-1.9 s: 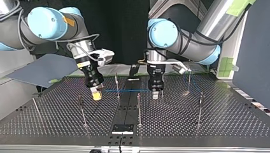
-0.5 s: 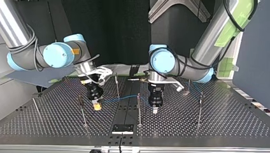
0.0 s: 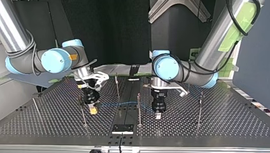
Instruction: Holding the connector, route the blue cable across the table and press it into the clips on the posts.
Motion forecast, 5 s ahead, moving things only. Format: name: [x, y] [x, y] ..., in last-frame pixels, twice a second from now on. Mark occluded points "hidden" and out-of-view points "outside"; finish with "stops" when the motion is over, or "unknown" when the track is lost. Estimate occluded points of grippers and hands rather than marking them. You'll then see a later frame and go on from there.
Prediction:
blue cable: [157, 93] [156, 92] [155, 91] [154, 89] [153, 87] [152, 87] [152, 86] [150, 86] stops
yellow connector: [94, 111] [92, 111] [92, 110] [91, 110] [91, 109] [93, 106] [93, 103] [90, 101] [88, 100] stops
robot's left gripper: [159, 118] [158, 114] [156, 107] [155, 97] [153, 86] [148, 81] [133, 82] [123, 83] [124, 91] [125, 101] [124, 110]
robot's right gripper: [96, 108] [95, 108] [95, 107] [94, 107] [94, 106] [95, 103] [96, 100] [93, 98] [90, 97] stops

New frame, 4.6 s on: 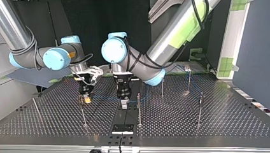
yellow connector: [88, 100] [88, 100] [88, 100] [88, 99] [88, 96] [91, 88] [94, 82] [95, 78] [97, 75] [96, 76] [91, 79]
robot's left gripper: [126, 105] [124, 109] [124, 108] [125, 105] [124, 94] [126, 85] [127, 79] [130, 70] [127, 74] [126, 75] [127, 80]
robot's right gripper: [90, 97] [90, 97] [90, 97] [90, 97] [90, 95] [93, 85] [96, 78] [98, 75] [99, 73] [98, 74] [95, 76]

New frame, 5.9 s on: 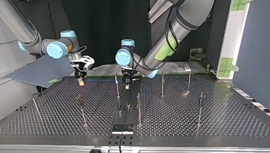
yellow connector: [82, 83] [76, 85] [69, 85] stops
robot's left gripper: [128, 88] [128, 84] [128, 81] [121, 77] [110, 70] [109, 67] [103, 70] [100, 79] [101, 75] [103, 76] [104, 83]
robot's right gripper: [84, 81] [78, 83] [72, 83] stops

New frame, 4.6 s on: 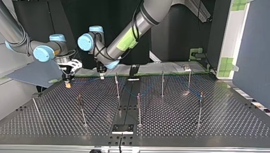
blue cable: [142, 86] [142, 87] [142, 87] [142, 86] [140, 86] [137, 86] [134, 87] [131, 87] stops
yellow connector: [68, 85] [68, 85] [68, 85] [69, 85] [66, 87] [60, 91] [54, 95] [49, 98] [47, 100] [46, 101] [47, 102]
robot's left gripper: [103, 77] [104, 83] [105, 82] [105, 80] [103, 79] [98, 79] [95, 81] [91, 85] [88, 88] [92, 92] [97, 100]
robot's right gripper: [71, 83] [71, 83] [71, 83] [71, 83] [70, 84] [64, 89] [58, 92] [51, 96] [48, 100] [49, 99] [53, 99]

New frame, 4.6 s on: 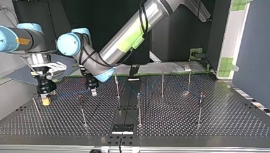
robot's left gripper: [95, 95] [96, 101] [95, 103] stops

